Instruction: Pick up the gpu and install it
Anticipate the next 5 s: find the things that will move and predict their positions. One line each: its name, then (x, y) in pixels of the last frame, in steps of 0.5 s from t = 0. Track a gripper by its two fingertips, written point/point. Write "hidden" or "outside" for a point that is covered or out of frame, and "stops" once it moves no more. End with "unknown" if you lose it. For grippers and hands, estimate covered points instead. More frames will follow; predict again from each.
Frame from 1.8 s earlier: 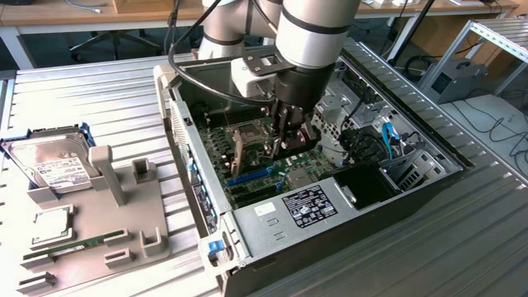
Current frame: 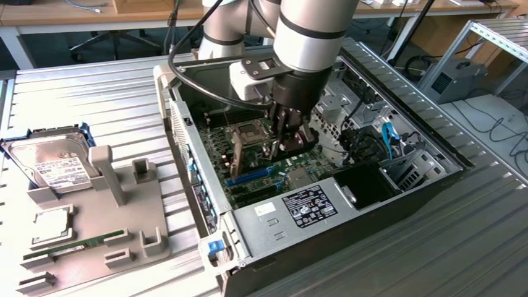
graphics card: (275, 155) (274, 153) (272, 151) (271, 149) (270, 148) (268, 148) (267, 147) stops
gripper: (275, 145)/(280, 152) (274, 144)/(279, 151) (273, 142)/(278, 149) (272, 140)/(276, 148) (271, 139)/(275, 147) (270, 138)/(274, 145) (268, 136)/(273, 143) (267, 135)/(272, 142) stops

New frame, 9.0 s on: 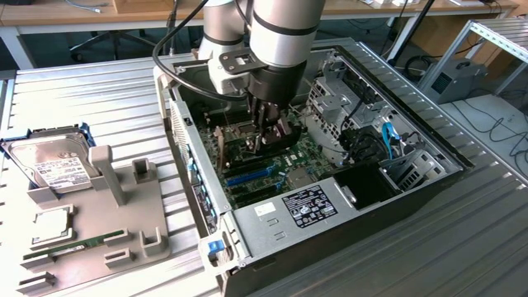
graphics card: (258, 149) (257, 150) (256, 150) (255, 151) (254, 152) (252, 152) (251, 153) (250, 153) stops
gripper: (259, 139)/(263, 146) (258, 139)/(262, 146) (257, 140)/(261, 147) (256, 141)/(260, 148) (255, 142)/(259, 149) (254, 143)/(258, 150) (252, 144)/(256, 151) (251, 145)/(255, 152) (250, 146)/(254, 153) stops

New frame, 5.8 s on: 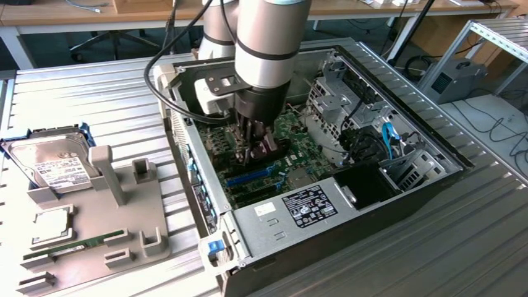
gripper: (249, 152)/(253, 159) (249, 153)/(252, 161) (249, 154)/(252, 162) (249, 156)/(253, 164) (250, 158)/(253, 165) (249, 160)/(252, 167) stops

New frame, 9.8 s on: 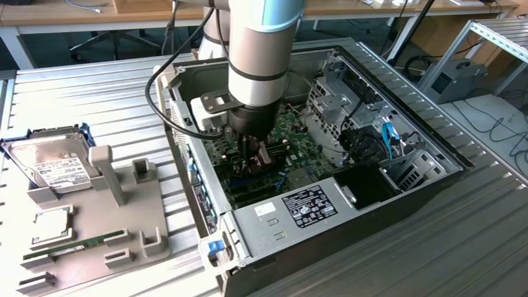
gripper: (244, 162)/(250, 174) (244, 158)/(251, 170) (245, 150)/(251, 162) (246, 151)/(249, 158) (251, 153)/(251, 153) (258, 151)/(258, 151) (259, 151)/(259, 151) (259, 151)/(259, 151) (257, 153)/(257, 153) (249, 157)/(249, 157) (247, 159)/(247, 160)

